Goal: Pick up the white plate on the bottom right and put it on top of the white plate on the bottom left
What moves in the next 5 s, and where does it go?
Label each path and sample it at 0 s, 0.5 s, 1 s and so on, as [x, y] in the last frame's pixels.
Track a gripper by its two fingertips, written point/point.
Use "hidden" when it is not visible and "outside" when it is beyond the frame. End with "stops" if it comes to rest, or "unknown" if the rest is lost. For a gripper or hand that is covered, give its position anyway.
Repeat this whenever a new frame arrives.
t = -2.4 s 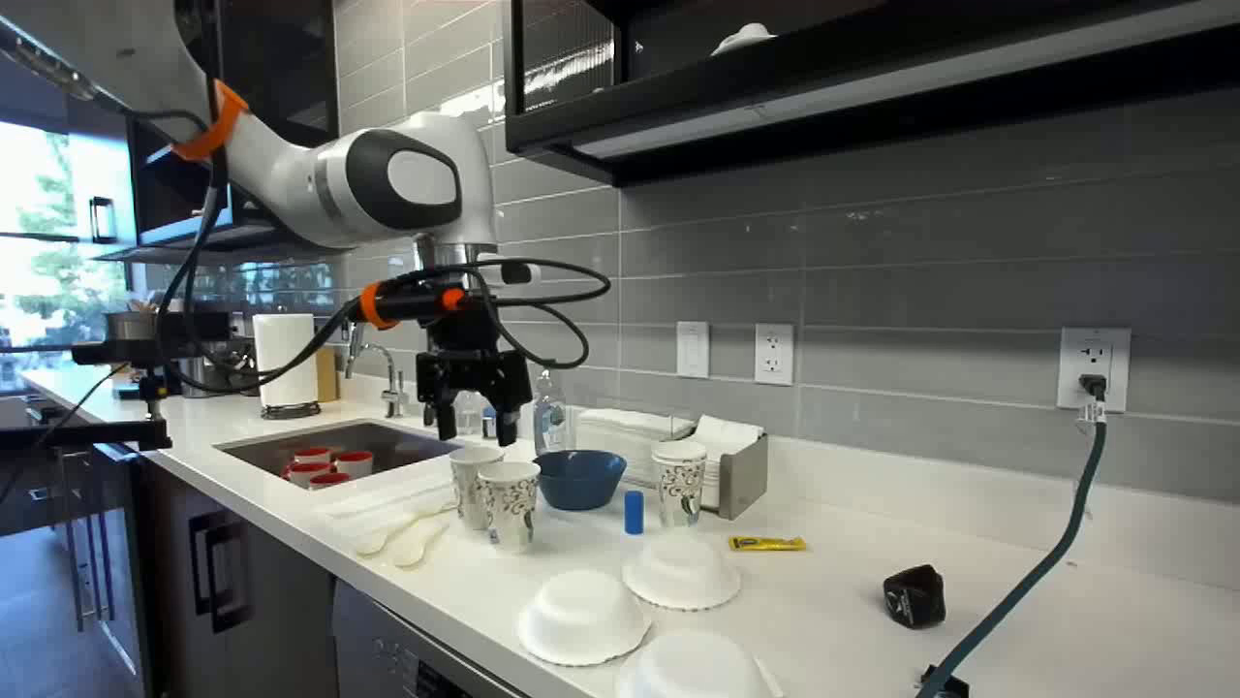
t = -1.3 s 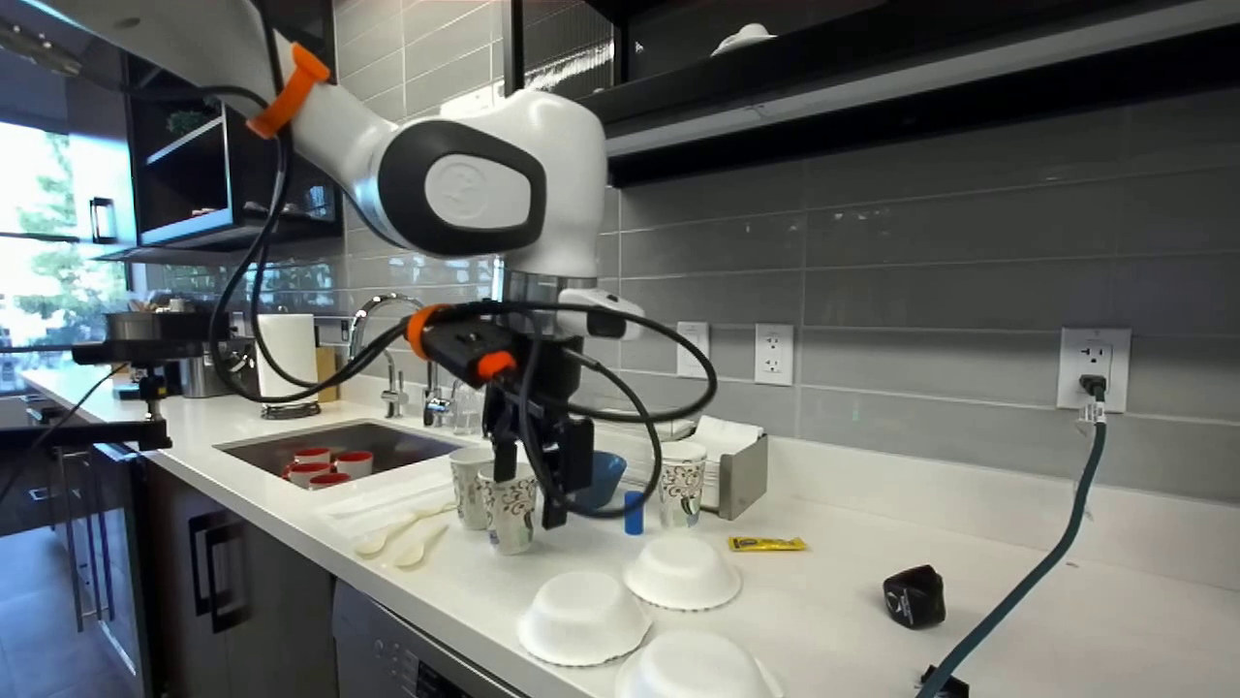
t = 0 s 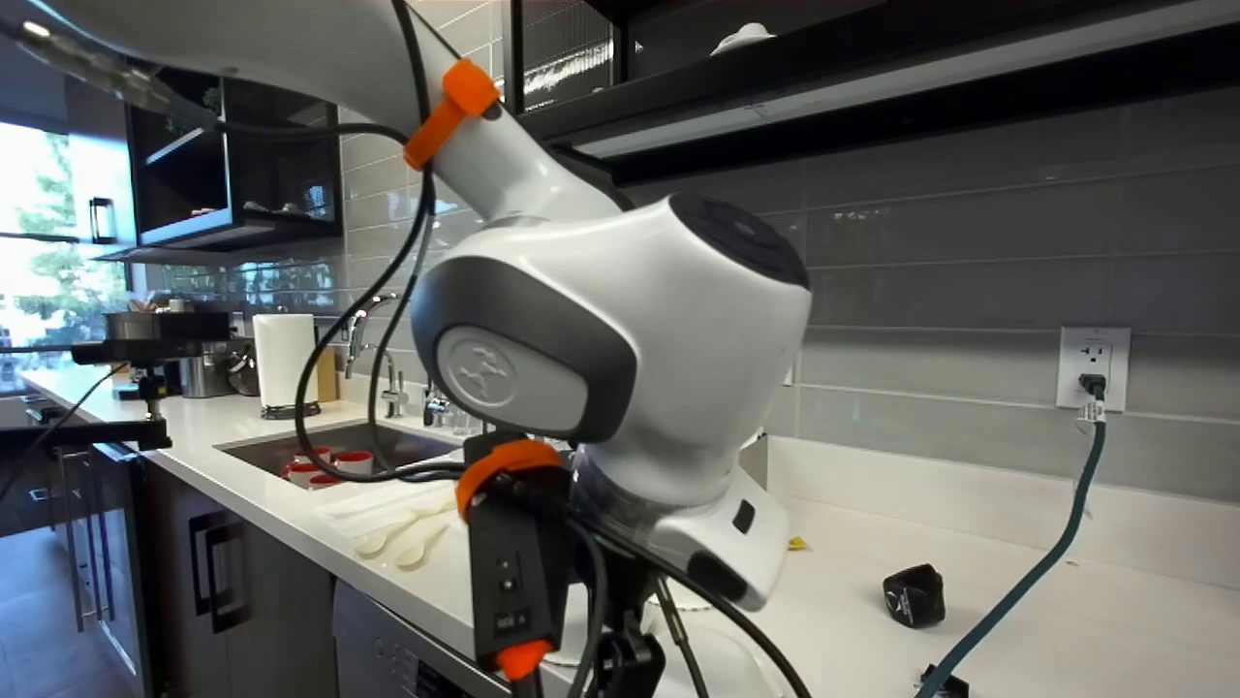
white paper bowl: [697, 681] hidden hidden hidden [703, 677] [703, 677] [701, 674] [694, 669] [678, 650] [650, 613] [622, 575]
gripper: outside/[572, 591] outside/[622, 637] outside/[637, 685] outside outside outside outside outside outside [631, 682]/[631, 681] [607, 636]/[606, 635]

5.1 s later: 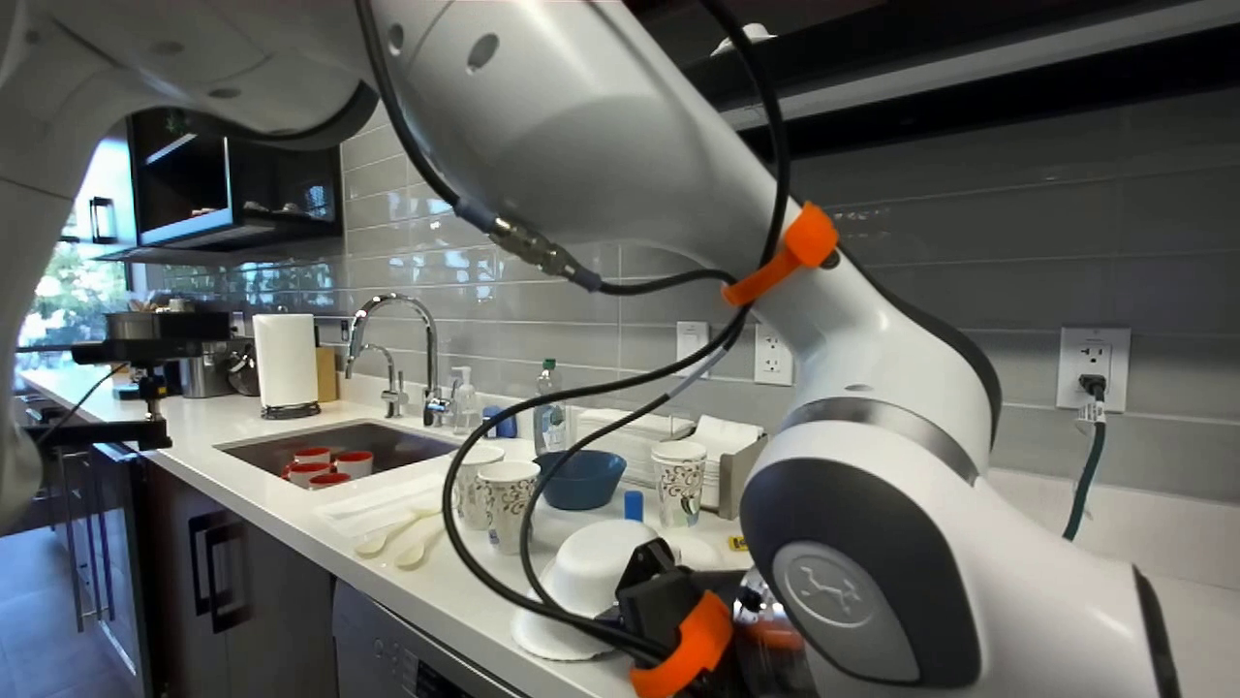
white paper bowl: [618, 570] [588, 573] [577, 591] [564, 595] [559, 599] [556, 603] [556, 603] [556, 603] [557, 600] [564, 597] [588, 596]
gripper: [600, 631]/[600, 630] [574, 624]/[574, 623] [565, 644]/[564, 643] [546, 644]/[546, 643] [540, 652]/[537, 632] [551, 671]/[540, 596] [555, 686]/[543, 584] [538, 680]/[532, 614] [529, 660]/[529, 647] [530, 638]/[530, 637] [557, 625]/[557, 624]

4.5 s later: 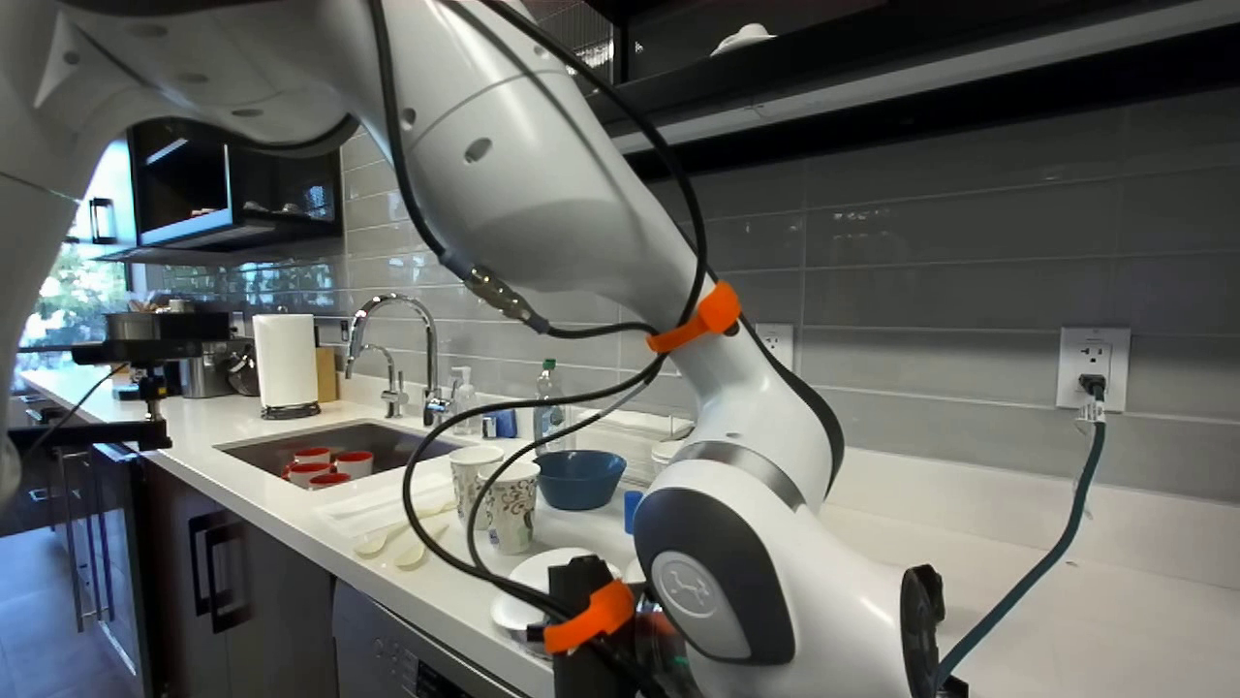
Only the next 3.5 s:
white paper bowl: [562, 597] [587, 596] [591, 603] [589, 609] stops
gripper: [530, 640]/[530, 639] [556, 624]/[556, 623] [558, 641]/[558, 640] [558, 653]/[559, 633] [585, 658]/[586, 584] [613, 629]/[599, 530] [625, 583]/[598, 493] [613, 550]/[582, 469]

